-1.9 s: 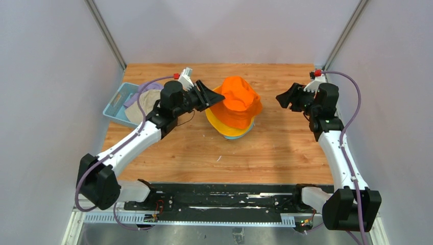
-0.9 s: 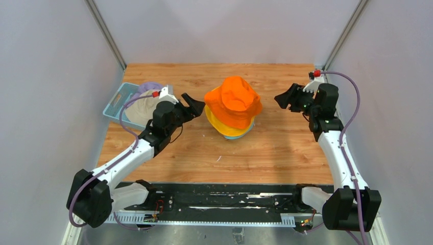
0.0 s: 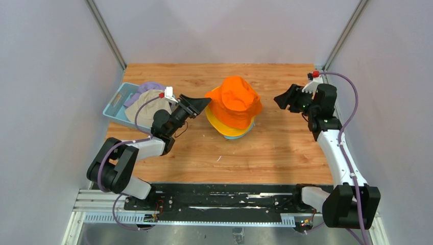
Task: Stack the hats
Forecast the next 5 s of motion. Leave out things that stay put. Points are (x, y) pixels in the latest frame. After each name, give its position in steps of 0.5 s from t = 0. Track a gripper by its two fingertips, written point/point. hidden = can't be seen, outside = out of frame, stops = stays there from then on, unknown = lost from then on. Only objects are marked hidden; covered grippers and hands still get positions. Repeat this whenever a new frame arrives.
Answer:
robot's left gripper: (207, 101)/(210, 98) (209, 97)/(209, 97) (208, 103)/(208, 103) (209, 105)/(209, 105) (209, 105)/(209, 105) (209, 105)/(209, 105) (209, 105)/(210, 105) (209, 106)/(209, 106) (209, 108)/(209, 108) stops
robot's right gripper: (275, 98)/(286, 100) (275, 101)/(285, 102) (269, 103)/(278, 104) (263, 108)/(270, 110) (260, 109)/(265, 112) (257, 108)/(260, 110) (256, 107)/(257, 108) (256, 111)/(257, 111) (259, 113)/(260, 113) stops

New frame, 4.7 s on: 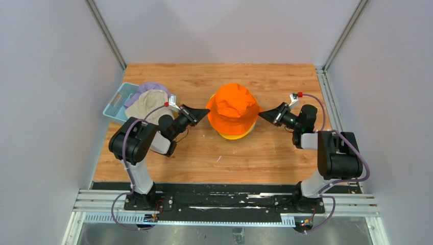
robot's left gripper: (209, 109)/(209, 109) (206, 110)/(208, 109) (192, 98)/(199, 95) (194, 103)/(202, 100) (204, 106)/(212, 104) (210, 100)/(218, 97) (214, 94)/(222, 91) (213, 92)/(221, 89) (198, 93)/(206, 90) (185, 93)/(195, 90) (162, 106)/(176, 98)
robot's right gripper: (260, 113)/(260, 113) (261, 114)/(263, 116) (265, 109)/(269, 110) (264, 101)/(268, 102) (256, 104)/(260, 105) (251, 112)/(256, 112) (253, 114)/(257, 115) (255, 104)/(260, 105) (257, 100)/(263, 100) (255, 94)/(262, 94) (256, 93)/(264, 92)

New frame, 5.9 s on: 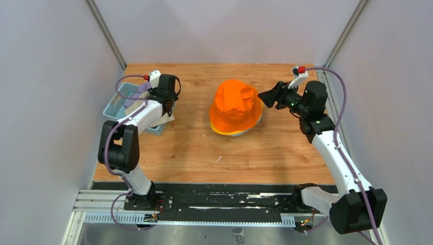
beige bucket hat: (149, 109) (151, 108) (152, 107) (170, 94) (200, 72) (209, 69) (220, 66) (222, 59) (223, 56) (223, 63) (218, 66)
robot's left gripper: (161, 101)/(170, 96) (159, 100)/(167, 95) (161, 97)/(161, 97) (165, 69)/(165, 69) (184, 61)/(184, 61) (190, 60)/(190, 60) (204, 59)/(204, 59) (204, 48)/(204, 48) (205, 49)/(205, 49) (207, 55)/(207, 55) (200, 58)/(200, 58)
robot's right gripper: (259, 94)/(268, 93) (259, 96)/(267, 95) (259, 97)/(267, 96) (259, 98)/(267, 97) (258, 97)/(267, 95) (252, 89)/(258, 88) (245, 75)/(249, 74) (242, 68)/(245, 69) (240, 61)/(241, 62) (241, 60)/(241, 60) (238, 59)/(238, 59)

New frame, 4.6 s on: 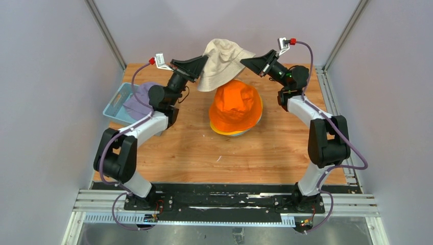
beige bucket hat: (223, 64) (217, 66) (217, 70) (222, 79) (230, 89) (235, 95) (237, 100) stops
robot's left gripper: (207, 56)/(207, 56) (200, 59)/(200, 59) (197, 61)/(197, 61) (200, 70)/(202, 71) (207, 80)/(212, 81) (211, 87)/(219, 89) (203, 93)/(214, 95) (195, 91)/(209, 92) (199, 89)/(214, 88) (204, 89)/(212, 87) (211, 93)/(215, 92)
robot's right gripper: (241, 60)/(241, 60) (237, 60)/(237, 60) (234, 65)/(234, 66) (240, 83)/(240, 83) (247, 97)/(247, 97) (251, 104)/(251, 104) (256, 106)/(257, 107) (256, 109)/(256, 110) (255, 105)/(255, 105) stops

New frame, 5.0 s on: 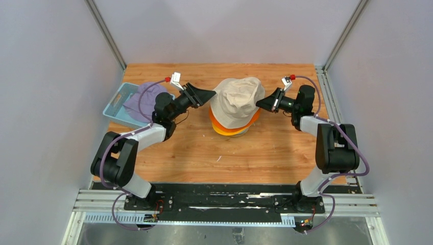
robot's left gripper: (212, 93)/(215, 92) (214, 97)/(217, 95) (210, 98)/(210, 98) (210, 99)/(210, 99) (210, 97)/(210, 97) (211, 103)/(211, 103) (214, 113)/(214, 113) (214, 115)/(214, 115) (210, 113)/(211, 112) (214, 107)/(215, 106) (213, 105)/(214, 104)

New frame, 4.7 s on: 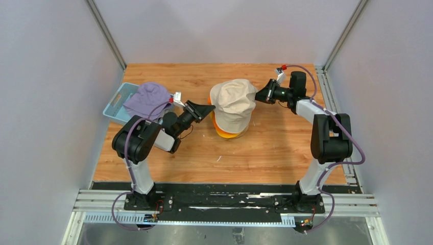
robot's left gripper: (214, 106)/(214, 105) (211, 104)/(212, 102) (210, 98)/(211, 97) (211, 97)/(211, 96) (208, 102)/(208, 102) (206, 104)/(206, 104) (205, 105)/(205, 105) (203, 109)/(204, 108) (194, 107)/(199, 105) (156, 98)/(167, 90) (146, 93)/(155, 83)
robot's right gripper: (251, 97)/(251, 97) (251, 98)/(251, 98) (250, 98)/(250, 98) (250, 98)/(251, 98) (249, 100)/(250, 100) (250, 102)/(250, 103) (253, 104)/(254, 104) (257, 109)/(257, 110) (259, 104)/(264, 106) (264, 99)/(270, 100) (264, 100)/(270, 101)

